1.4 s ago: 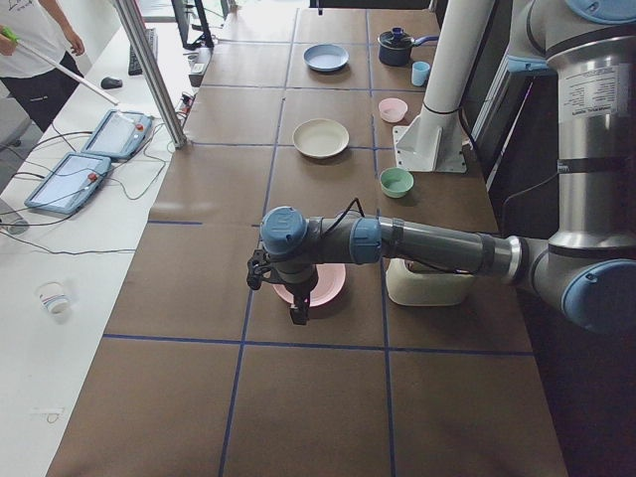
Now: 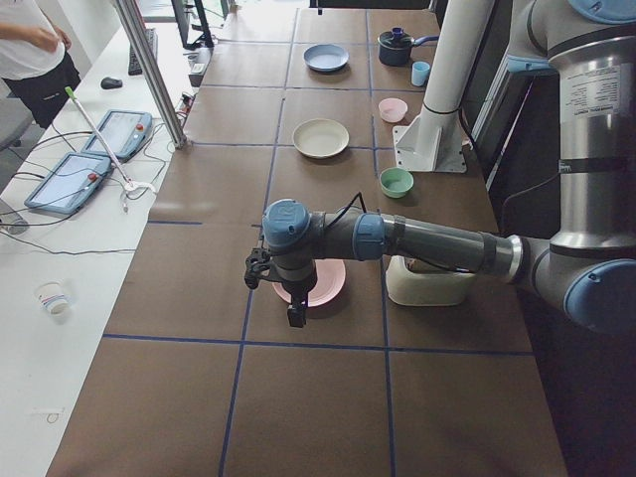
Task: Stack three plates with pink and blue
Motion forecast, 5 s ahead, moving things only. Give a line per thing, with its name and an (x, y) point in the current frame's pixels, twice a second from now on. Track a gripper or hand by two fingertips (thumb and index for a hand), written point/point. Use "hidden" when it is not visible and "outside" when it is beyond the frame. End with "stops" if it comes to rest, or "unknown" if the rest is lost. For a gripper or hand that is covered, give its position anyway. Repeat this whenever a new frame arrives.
pink plate: (309, 279) (309, 278) (309, 276) (307, 267) (305, 259) (303, 250) (313, 185) (321, 132) (320, 135) stops
hand on the left: (58, 39)/(55, 48) outside outside outside outside outside outside (68, 54)/(71, 62) (69, 46)/(71, 53) (70, 38)/(72, 45) (66, 36)/(68, 42)
robot's left gripper: (303, 322)/(309, 288) (306, 318)/(312, 284) (300, 324)/(304, 292) (305, 322)/(306, 293) (312, 318)/(313, 295) (305, 291)/(305, 290) (296, 199)/(296, 198) (323, 158)/(323, 158) (324, 155)/(325, 149) (313, 148)/(315, 126) (311, 145)/(313, 122)
robot's right gripper: (321, 14)/(320, 7) (322, 14)/(320, 7) (322, 15)/(321, 8) (323, 15)/(321, 8) (323, 15)/(321, 8) (323, 15)/(321, 8) (323, 16)/(321, 9) (322, 20)/(321, 14) (323, 21)/(321, 15) (325, 28)/(324, 21) (323, 44)/(324, 37)

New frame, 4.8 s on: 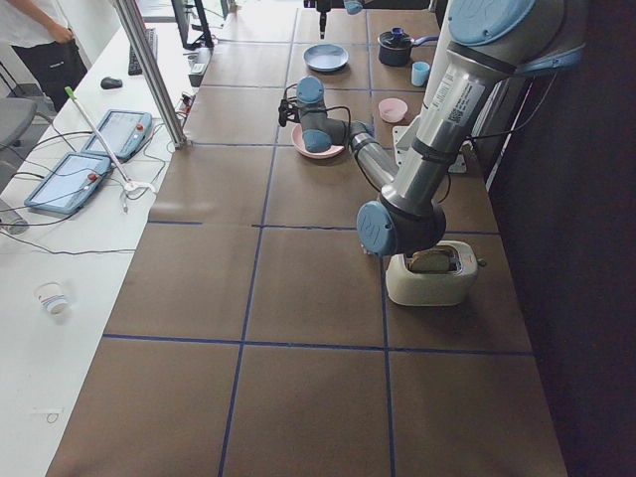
blue plate: (326, 57) (326, 57) (320, 65) (313, 75) (307, 84) hidden hidden (320, 136) stops
hand on the left: (71, 33)/(73, 40) (59, 40)/(61, 46) (57, 40)/(59, 46) (56, 40)/(58, 46) (56, 40)/(58, 46) (57, 39)/(58, 45) (58, 38)/(59, 45) (60, 37)/(60, 44) (57, 43)/(57, 50) (52, 54)/(52, 61) (44, 65)/(45, 72)
hand on the right: outside (81, 16)/(86, 19) (77, 17)/(83, 21) (73, 19)/(78, 23) (69, 20)/(74, 25) (68, 20)/(72, 25) (68, 20)/(71, 25) outside outside outside outside
robot's left gripper: (311, 145)/(313, 122) (311, 145)/(313, 122) (311, 146)/(314, 123) (313, 144)/(315, 120) (311, 146)/(314, 121) (309, 146)/(311, 122) (303, 152)/(306, 127) (285, 188)/(290, 162) (269, 248)/(281, 221) (261, 299)/(277, 270) (288, 322)/(300, 289)
robot's right gripper: (324, 37)/(324, 30) (323, 47)/(325, 41) (324, 49)/(324, 47) (317, 50)/(318, 49) (311, 69)/(311, 69) (321, 101)/(321, 101) (324, 116)/(325, 115) (312, 93)/(317, 90) (305, 55)/(308, 51) (307, 24)/(307, 17) (316, 5)/outside

